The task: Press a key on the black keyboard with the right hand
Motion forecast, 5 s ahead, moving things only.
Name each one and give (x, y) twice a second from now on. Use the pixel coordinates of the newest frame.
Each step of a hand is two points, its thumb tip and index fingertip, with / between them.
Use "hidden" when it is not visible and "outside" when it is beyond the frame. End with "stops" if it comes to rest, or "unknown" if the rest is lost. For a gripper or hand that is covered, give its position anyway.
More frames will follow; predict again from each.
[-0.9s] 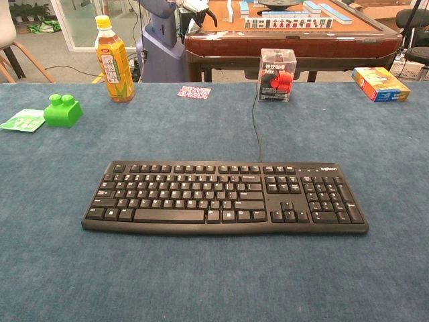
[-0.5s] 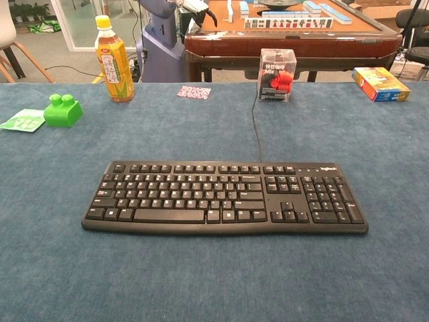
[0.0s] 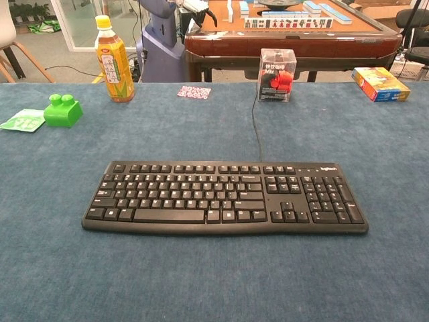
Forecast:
right white five-fingered robot hand: outside outside (285, 145)/(275, 157) (245, 163)/(236, 175) (229, 175)/(221, 187) (231, 179)/(223, 191) (229, 183)/(222, 195) (233, 163)/(221, 175) outside outside outside

